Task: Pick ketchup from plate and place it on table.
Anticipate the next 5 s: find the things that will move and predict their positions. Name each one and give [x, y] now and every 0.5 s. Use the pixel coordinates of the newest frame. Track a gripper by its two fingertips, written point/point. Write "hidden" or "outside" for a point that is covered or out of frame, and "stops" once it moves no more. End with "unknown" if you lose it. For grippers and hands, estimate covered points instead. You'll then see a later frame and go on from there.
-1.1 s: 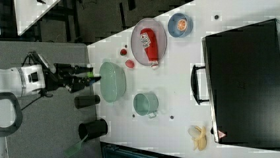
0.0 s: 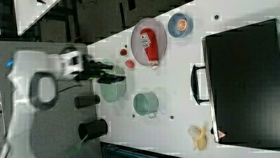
red ketchup bottle: [150, 46] [150, 46] [150, 46] [150, 46] [150, 45] [150, 44] [143, 47] [129, 54] [115, 61] [125, 70] [146, 81]
black two-finger gripper: [124, 79]/[113, 67] [138, 70]/[130, 64] [150, 61]/[145, 59] [154, 48]/[149, 46] [156, 47]/[152, 45] [159, 45]/[155, 44] [153, 48]/[148, 47] [140, 55]/[135, 54] [128, 63]/[121, 61] [135, 73]/[129, 71] [152, 84]/[146, 82]

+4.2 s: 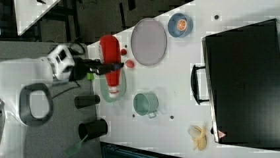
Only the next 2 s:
red ketchup bottle: [111, 63] [132, 74] [153, 84] [171, 94] [171, 94]
black two-finger gripper: [124, 65]/[117, 64] [140, 76]/[134, 74] [157, 87]/[151, 85] [169, 96]/[163, 93] [155, 87]/[141, 81]

